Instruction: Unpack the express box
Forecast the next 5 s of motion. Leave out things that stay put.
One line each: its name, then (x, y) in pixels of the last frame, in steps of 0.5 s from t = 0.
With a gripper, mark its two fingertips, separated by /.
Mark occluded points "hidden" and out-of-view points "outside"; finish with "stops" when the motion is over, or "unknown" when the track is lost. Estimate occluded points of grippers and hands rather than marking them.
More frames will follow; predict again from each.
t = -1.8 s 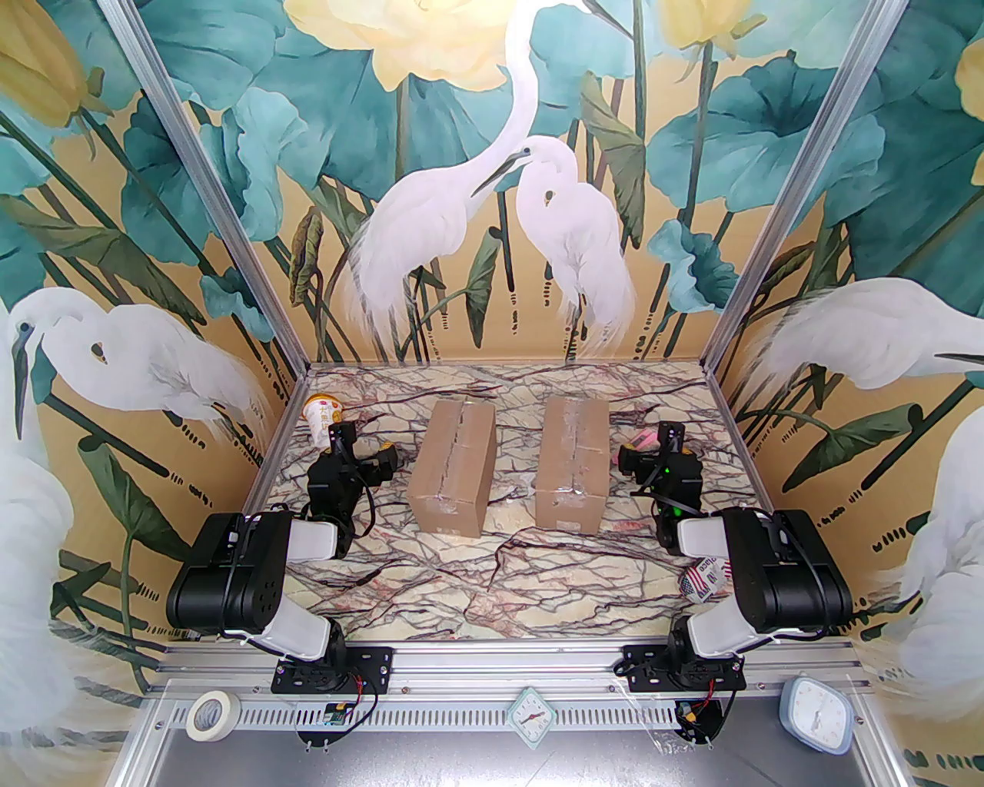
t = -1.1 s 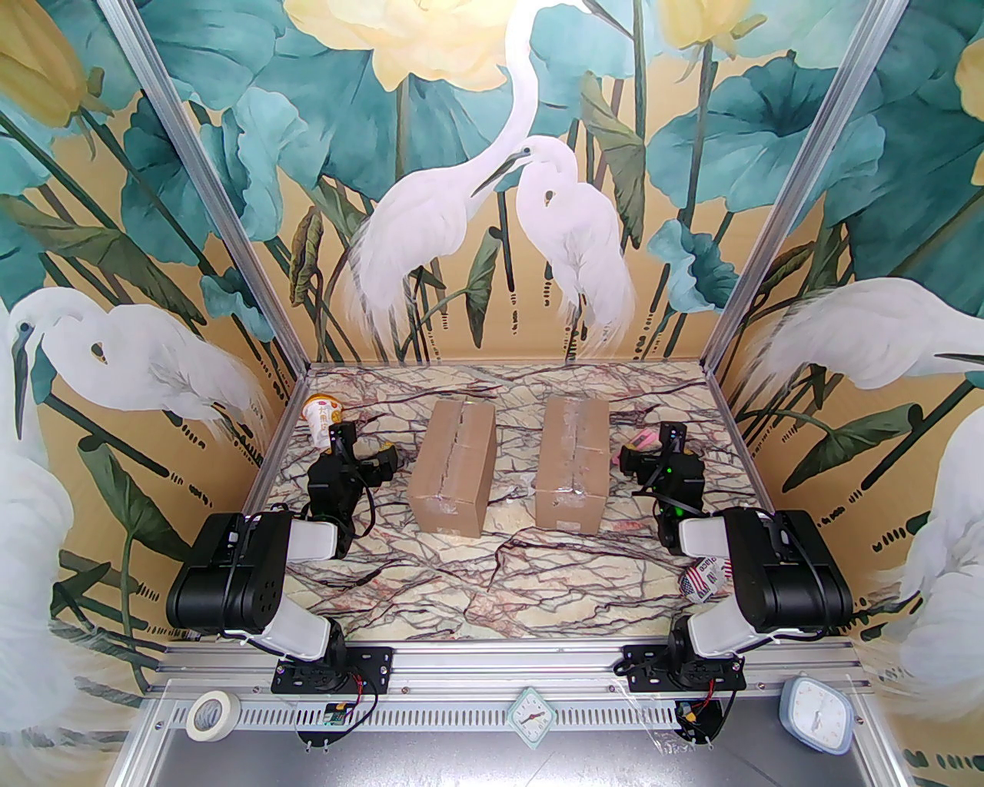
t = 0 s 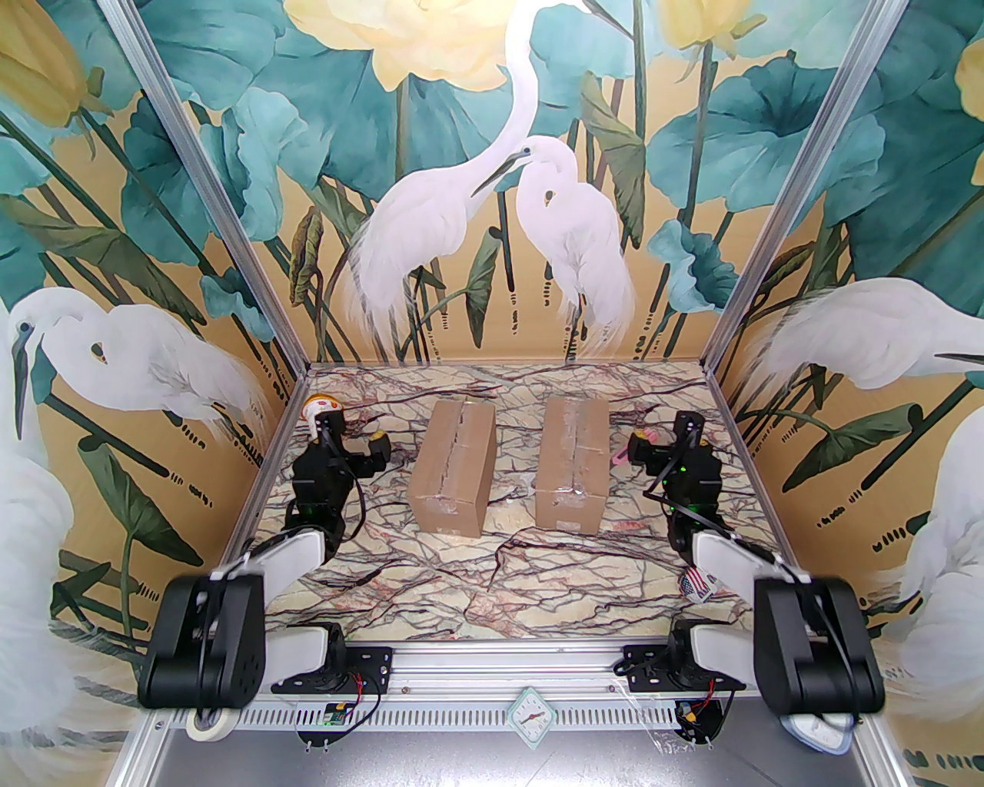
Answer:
pink utility knife: (633, 446) (633, 446) (633, 446) (633, 446) (633, 446) (635, 446) (641, 442) (658, 422) (665, 409) (643, 415) (633, 414)
left gripper: (383, 433)/(378, 432) (409, 430)/(404, 426) (429, 426)/(424, 420) (433, 434)/(429, 427) (434, 442)/(431, 434) (434, 445)/(430, 437) (440, 442)/(437, 434) (483, 438)/(467, 416) (569, 438)/(534, 400) (627, 441)/(593, 406) (628, 441)/(599, 412)
right gripper: (637, 432)/(641, 430) (637, 423)/(653, 439) (633, 412)/(658, 447) (631, 420)/(652, 449) (628, 427)/(648, 451) (631, 435)/(645, 450) (639, 434)/(648, 443) (657, 413)/(664, 421) (663, 399)/(670, 406) (640, 403)/(647, 410) (632, 403)/(638, 410)

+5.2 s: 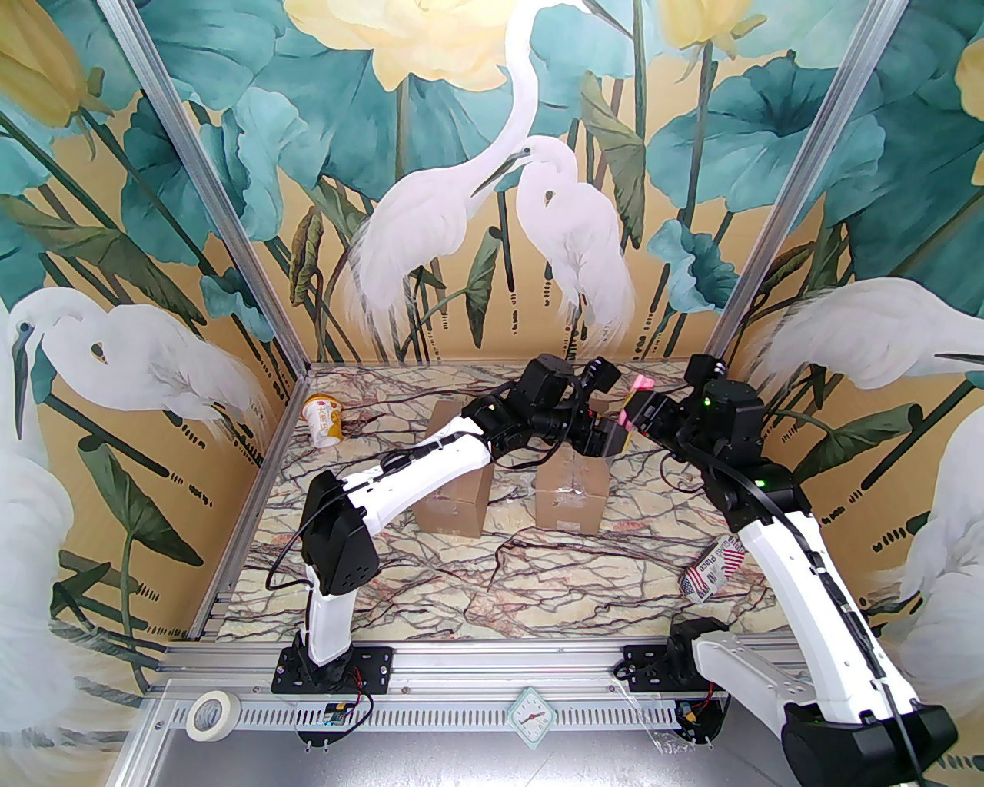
pink utility knife: (629, 413) (626, 413) (624, 412) (624, 412) (625, 412) (626, 412) (627, 412) (639, 409) (623, 396) (602, 389) (581, 381)
taped cardboard box: (454, 466) (454, 466) (454, 466) (454, 466) (454, 466) (454, 466) (454, 466) (454, 466) (454, 466) (459, 466) (479, 467)
left gripper: (629, 441)/(601, 415) (623, 438)/(612, 424) (618, 433)/(609, 421) (618, 435)/(614, 423) (619, 437)/(616, 424) (620, 438)/(615, 423) (621, 440)/(613, 423) (530, 413)/(526, 400) (466, 443)/(464, 434) (454, 471)/(453, 462) (478, 481)/(477, 472)
right gripper: (629, 403)/(635, 410) (626, 403)/(632, 410) (613, 401)/(620, 410) (611, 401)/(617, 412) (608, 401)/(615, 413) (607, 399)/(614, 412) (606, 398)/(613, 410) (622, 396)/(628, 408) (608, 384)/(614, 396) (588, 379)/(595, 389) (569, 371)/(578, 379)

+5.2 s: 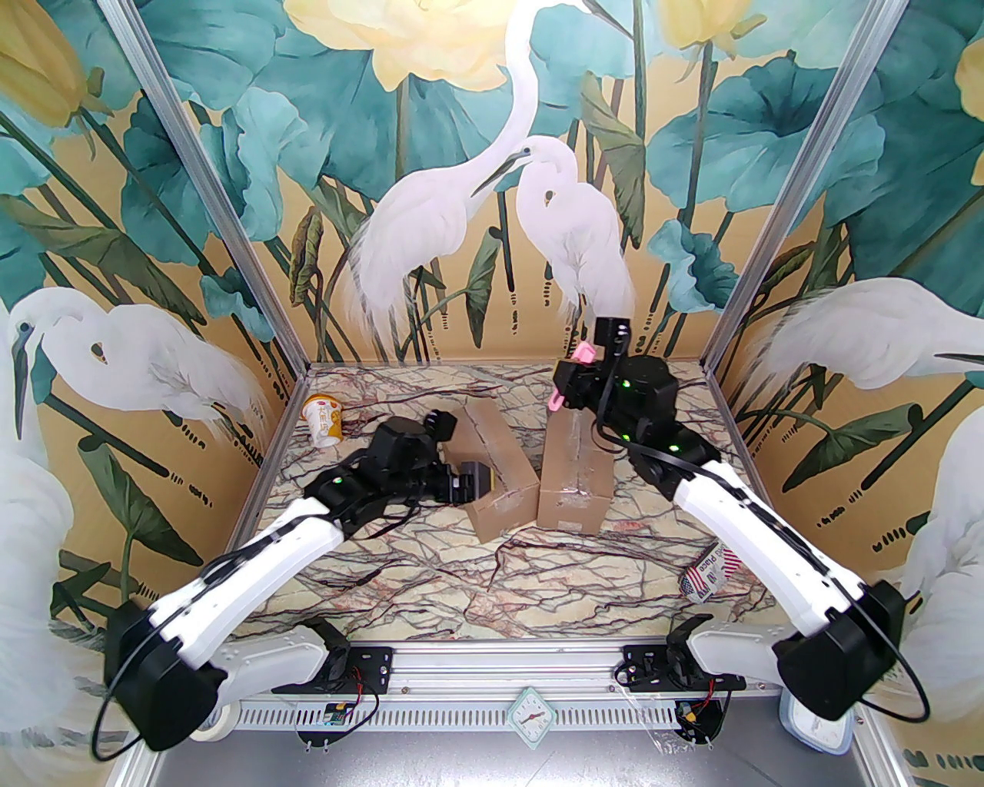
pink utility knife: (572, 375) (494, 380) (469, 377) (465, 380) (466, 385) (463, 391) (458, 397) (455, 399) stops
left gripper: (492, 483)/(490, 473) (438, 404)/(435, 398) (449, 410)/(446, 404) (452, 413)/(449, 407) (452, 413)/(449, 407) (453, 414)/(450, 408) (454, 415)/(450, 409) (454, 415)/(450, 409) (454, 415)/(450, 409) (450, 418)/(447, 412) (444, 423)/(441, 417)
right gripper: (561, 366)/(570, 374) (480, 370)/(490, 375) (450, 361)/(463, 366) (446, 364)/(459, 368) (448, 367)/(459, 371) (448, 371)/(459, 376) (444, 378)/(454, 382) (441, 380)/(452, 383) (439, 381)/(450, 384) stops

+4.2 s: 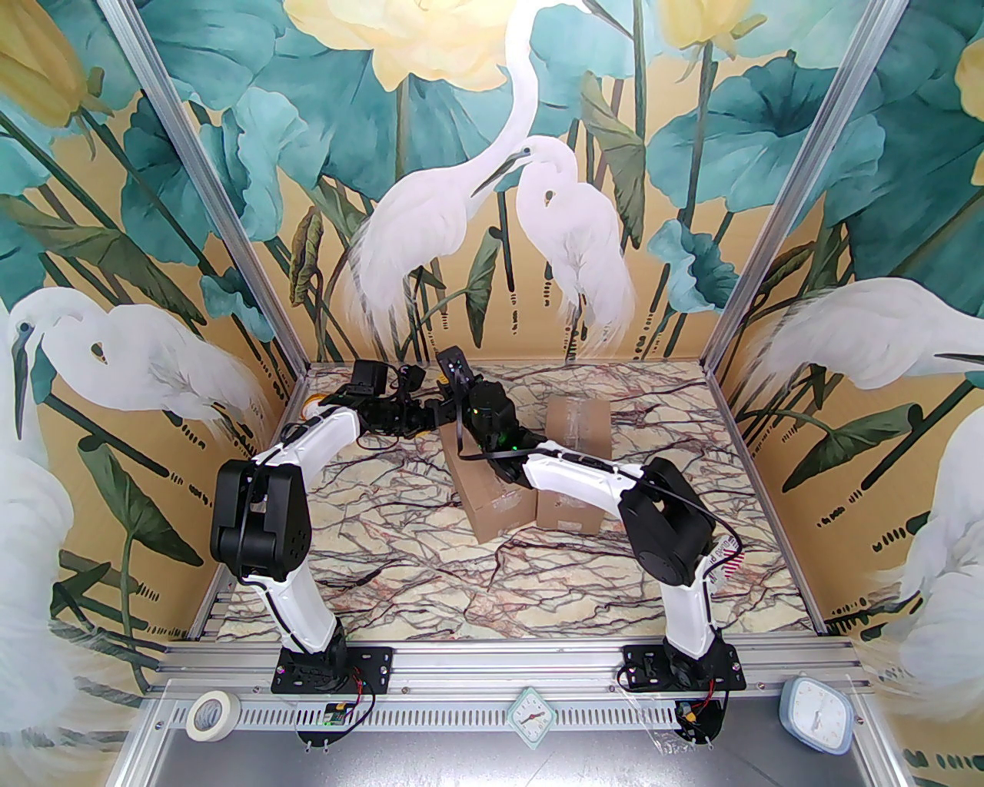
pink utility knife: (452, 400) (451, 403) (451, 406) (450, 409) (449, 410) (449, 411) (451, 414) (455, 422) (459, 430) (468, 438) (483, 447)
taped cardboard box: (487, 467) (482, 474) (476, 481) (471, 487) (469, 491) (471, 492) (479, 487) (482, 483) (485, 480) stops
left gripper: (454, 415)/(450, 409) (448, 420)/(445, 414) (442, 425)/(439, 419) (437, 416)/(434, 410) (437, 417)/(434, 410) (439, 430)/(436, 424) stops
right gripper: (438, 381)/(449, 384) (438, 385)/(448, 388) (437, 389)/(448, 392) (434, 393)/(445, 397) (430, 397)/(443, 400) (431, 398)/(443, 402) (433, 401)/(445, 404) (437, 409)/(448, 412) (440, 417)/(451, 420) (450, 425)/(460, 427) (465, 434)/(475, 436)

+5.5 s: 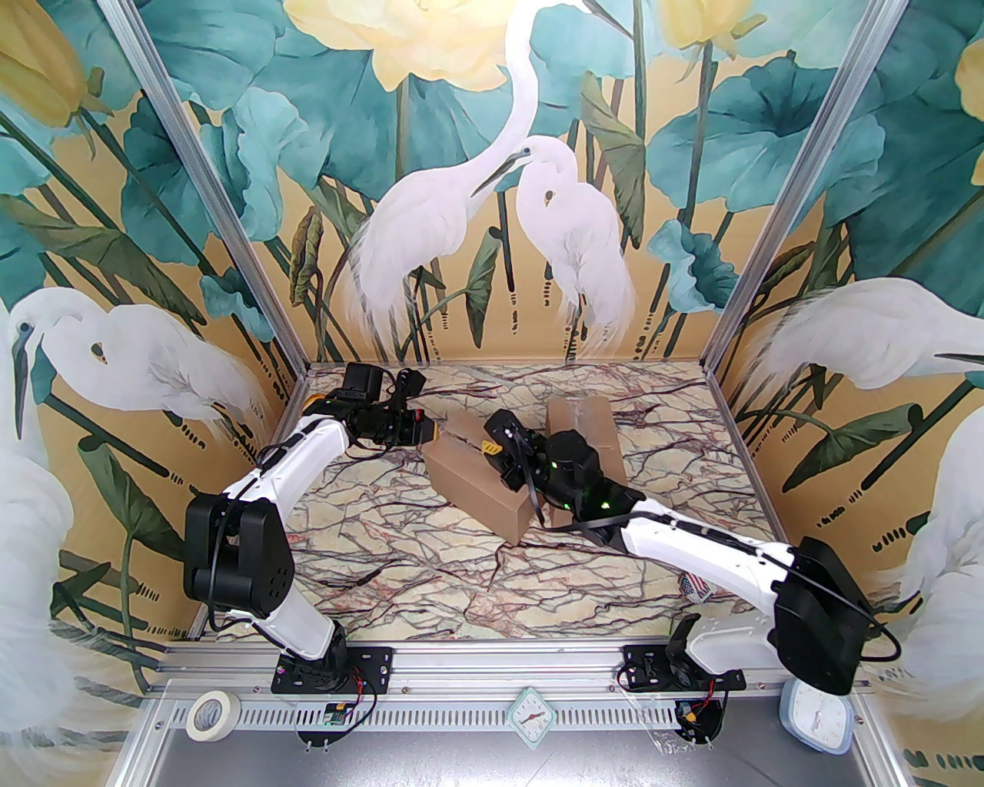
pink utility knife: (501, 458) (518, 469) (535, 477) (552, 481) (547, 476) (530, 468) (526, 466) (537, 469) (537, 462) (533, 452) (527, 449)
right gripper: (483, 446)/(492, 447) (498, 457)/(507, 458) (515, 464)/(524, 466) (532, 469)/(541, 470) (527, 464)/(536, 465) (510, 456)/(520, 458) (506, 454)/(515, 455) (517, 457)/(526, 459) (517, 451)/(526, 452) (513, 441)/(522, 443) (507, 438)/(516, 440)

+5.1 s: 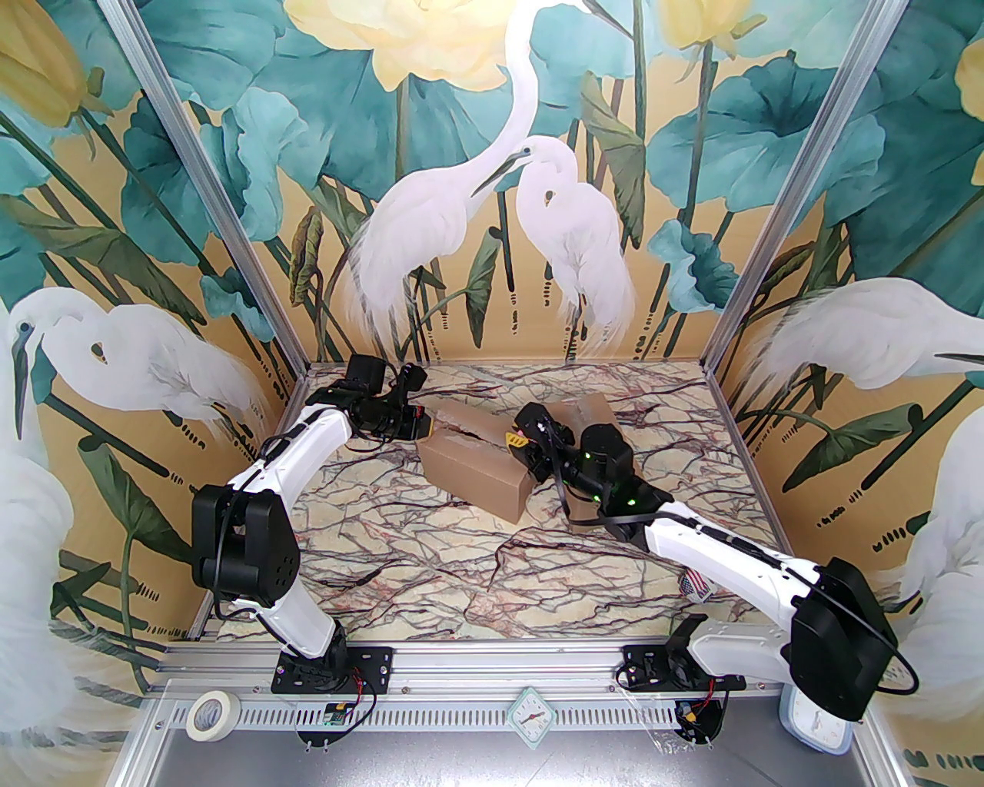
pink utility knife: (526, 449) (529, 453) (543, 458) (558, 450) (558, 443) (554, 435) (551, 429) (552, 433) (551, 433) stops
taped cardboard box: (481, 461) (483, 461) (483, 461) (469, 461) (463, 463) (459, 465) (457, 468) (457, 469) (455, 469) (451, 469) (447, 469)
left gripper: (437, 427)/(434, 421) (438, 429)/(435, 423) (438, 429)/(435, 423) (422, 437)/(418, 429) (436, 460)/(431, 433) (459, 487)/(450, 437) (478, 507)/(467, 439) (482, 501)/(475, 434) stops
right gripper: (506, 438)/(515, 440) (510, 443)/(520, 444) (524, 447)/(534, 449) (541, 438)/(550, 440) (544, 432)/(553, 435) (543, 427)/(551, 432) stops

